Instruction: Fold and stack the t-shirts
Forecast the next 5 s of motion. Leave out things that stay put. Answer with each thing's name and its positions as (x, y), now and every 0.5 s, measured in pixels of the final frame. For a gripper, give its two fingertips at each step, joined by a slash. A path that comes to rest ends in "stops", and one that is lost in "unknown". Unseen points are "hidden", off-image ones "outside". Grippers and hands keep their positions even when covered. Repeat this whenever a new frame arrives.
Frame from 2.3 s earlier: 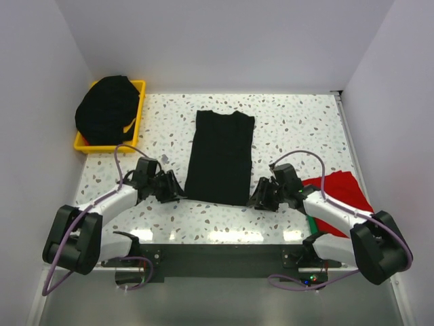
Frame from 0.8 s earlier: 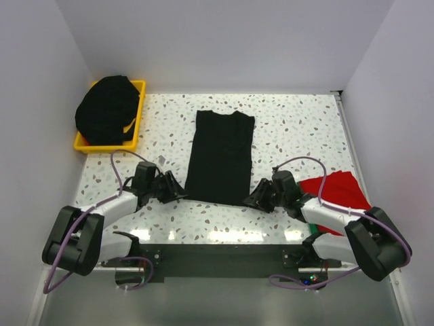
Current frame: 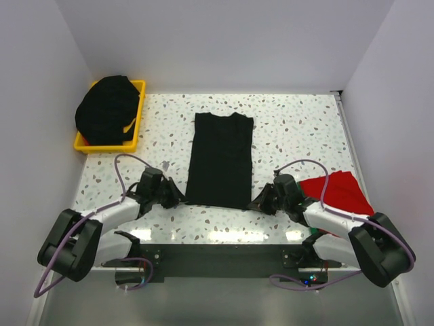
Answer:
black t-shirt: (221, 162) (221, 168) (222, 173) (223, 171) (224, 162) (224, 149) (222, 135) (222, 134) (222, 134) (221, 161) (221, 186)
robot's left gripper: (187, 201)/(188, 200) (188, 209)/(188, 209) (186, 215)/(186, 215) (187, 211)/(187, 211) (195, 176)/(196, 176) (196, 136)/(196, 136) (196, 114)/(199, 111) (188, 111)/(194, 106) (211, 122)/(212, 122) (214, 162)/(214, 162) (200, 197)/(201, 197)
robot's right gripper: (249, 206)/(249, 206) (253, 212)/(253, 212) (255, 217)/(255, 217) (257, 215)/(257, 215) (254, 186)/(254, 186) (256, 138)/(256, 138) (247, 111)/(252, 115) (254, 116)/(263, 122) (233, 128)/(242, 131) (240, 156)/(249, 158) (238, 198)/(249, 197)

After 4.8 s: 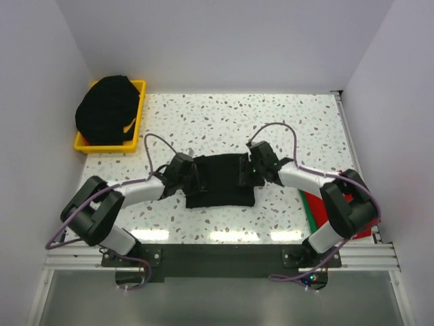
black t-shirt: (221, 181) (220, 192) (220, 192) (220, 192) (220, 191) (222, 187) (224, 183) (226, 182) (226, 182) (227, 185) (229, 188)
robot's left gripper: (207, 188)/(207, 188) (198, 181)/(201, 180) (188, 166)/(193, 165) (189, 166)/(196, 164) (193, 161)/(195, 160) (197, 156)/(197, 156) (205, 145)/(205, 145) (194, 138)/(202, 135) (203, 179)/(204, 179) (206, 191)/(206, 191) (203, 201)/(203, 201)
robot's right gripper: (237, 184)/(247, 184) (240, 186)/(251, 186) (250, 171)/(260, 172) (247, 168)/(257, 169) (248, 167)/(252, 168) (254, 164)/(254, 164) (263, 171)/(263, 171) (265, 169)/(275, 172) (228, 184)/(237, 182) (224, 209)/(233, 206) (236, 216)/(246, 211)

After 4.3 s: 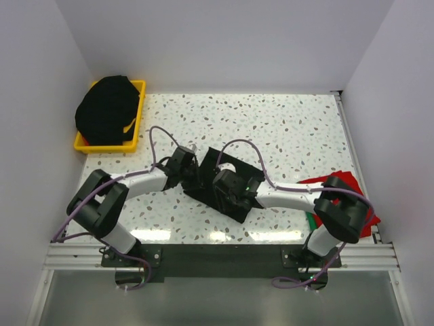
black t-shirt: (226, 184) (228, 187) (230, 190) stops
robot's left gripper: (205, 187)/(205, 187) (205, 202)/(205, 202) (206, 198)/(206, 198) (206, 205)/(206, 205) (207, 205)/(207, 205) (206, 202)/(206, 202) (233, 198)/(233, 198) (232, 214)/(232, 214) (233, 213)/(233, 213) stops
robot's right gripper: (221, 207)/(230, 204) (232, 216)/(241, 212) (222, 186)/(230, 185) (211, 175)/(213, 175) (209, 164)/(211, 165) (217, 146)/(221, 149) (243, 165)/(247, 168) (253, 169)/(256, 173) (266, 160)/(276, 166) (261, 189)/(275, 195) (254, 190)/(264, 194)

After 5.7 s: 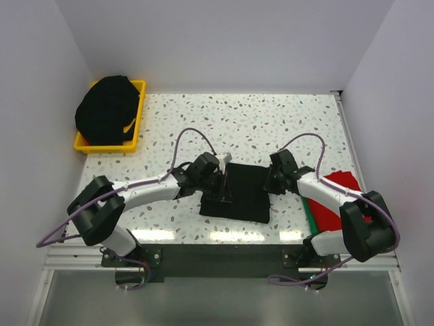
black t-shirt: (237, 192) (248, 184) (274, 159) (302, 165) (320, 171) (329, 167) (329, 171) (329, 181) (335, 196) stops
robot's left gripper: (232, 200)/(232, 200) (228, 194)/(228, 194) (229, 192)/(229, 192) (230, 190)/(230, 190) (231, 190)/(231, 190) (232, 190)/(232, 190) (233, 192)/(233, 192) (235, 196)/(235, 196) (235, 196)/(235, 196) (224, 181)/(224, 181) (197, 170)/(197, 170)
robot's right gripper: (265, 190)/(265, 190) (273, 174)/(273, 174) (300, 149)/(300, 149) (327, 152)/(327, 152) (347, 158)/(347, 158) (353, 147)/(353, 147) (353, 151)/(353, 151) (349, 154)/(365, 176) (345, 156)/(363, 179) (317, 158)/(336, 177) (246, 170)/(268, 175)

